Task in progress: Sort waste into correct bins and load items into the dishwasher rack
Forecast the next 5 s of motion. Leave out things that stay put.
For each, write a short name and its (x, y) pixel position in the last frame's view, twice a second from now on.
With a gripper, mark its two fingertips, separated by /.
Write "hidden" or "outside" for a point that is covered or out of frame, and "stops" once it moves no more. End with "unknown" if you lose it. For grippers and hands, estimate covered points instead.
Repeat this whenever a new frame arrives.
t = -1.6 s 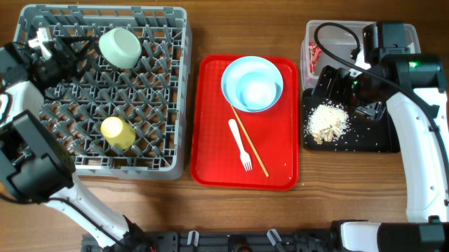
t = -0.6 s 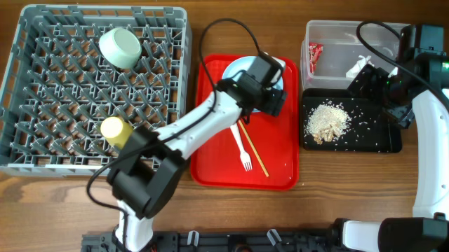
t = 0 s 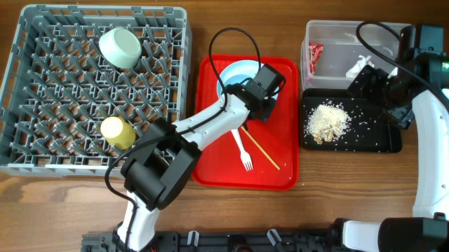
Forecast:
light blue bowl: (245, 90) (203, 78) (161, 66) (146, 71) (139, 81) (133, 89) stops
wooden chopstick: (252, 138) (252, 138) (252, 138) (252, 138) (252, 138) (252, 138) (252, 138) (252, 138) (255, 135) (260, 130) (258, 127)
robot's left gripper: (259, 103)/(259, 103) (206, 53)/(206, 53) (155, 53)/(155, 53) (132, 65)/(132, 64) (106, 86)/(115, 64) (137, 70)/(167, 60) (211, 106)/(245, 108) (231, 153)/(264, 152) (239, 160)/(251, 160) (244, 160)/(249, 159) (244, 159)/(244, 159)

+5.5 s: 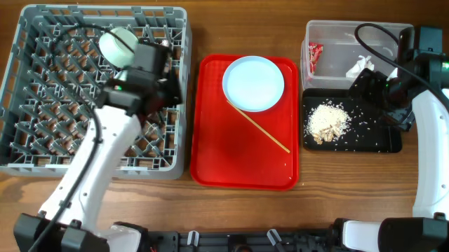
wooden chopstick: (258, 127) (258, 127) (258, 127) (258, 127) (258, 127) (258, 127) (258, 127) (256, 129) (243, 139) (240, 142) (235, 140)
robot's left gripper: (172, 92)/(172, 92) (168, 93)/(168, 93) (170, 90)/(189, 88) (250, 119)/(268, 118) (255, 127)/(272, 127) (250, 116)/(280, 108) (246, 128)/(277, 113) (243, 140)/(270, 126) (239, 144)/(248, 140) (239, 146)/(242, 144) (241, 145)/(241, 145)

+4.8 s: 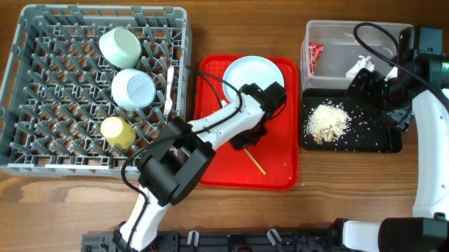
light blue plate: (253, 84) (253, 84) (253, 84) (253, 84) (253, 84) (253, 84) (253, 84) (238, 95) (227, 104) (224, 94) (206, 60)
wooden chopstick: (240, 142) (227, 138) (187, 100) (169, 83) (169, 82) hidden (169, 84) (169, 84) (169, 84) (169, 84) hidden
robot's left gripper: (240, 146)/(242, 144) (230, 141)/(230, 141) (199, 96)/(199, 96) (160, 71)/(160, 71) (161, 83)/(179, 84) (194, 66)/(216, 69) (260, 102)/(277, 114) (255, 118)/(257, 119) (252, 119)/(255, 122) (255, 114)/(255, 114) (218, 46)/(219, 46)

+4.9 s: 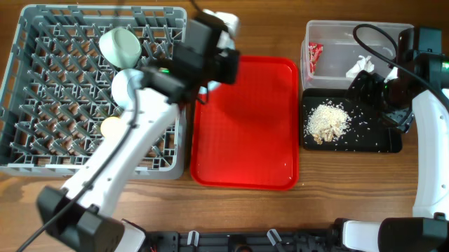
light blue plate: (213, 62) (180, 52) (180, 55) (179, 58) stops
robot's left gripper: (230, 56)/(230, 56) (191, 42)/(191, 42) (163, 49)/(185, 38) (115, 88)/(148, 71) (115, 119)/(152, 107) (118, 143)/(157, 141) stops
robot's right gripper: (348, 98)/(383, 119) (348, 98)/(383, 120) (348, 98)/(383, 120) (317, 63)/(350, 73) (323, 83)/(358, 91) (333, 130)/(373, 135) (330, 128)/(369, 134) (333, 120)/(374, 121) (324, 124)/(363, 121) (317, 129)/(354, 127) (317, 129)/(354, 127)

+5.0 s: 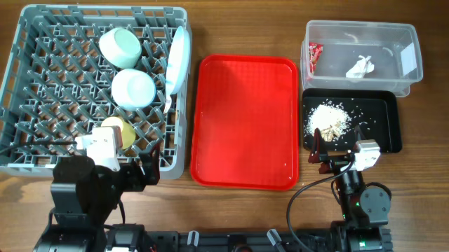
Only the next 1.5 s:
robot's left gripper: (118, 146)/(157, 145) (120, 135)/(156, 135) stops

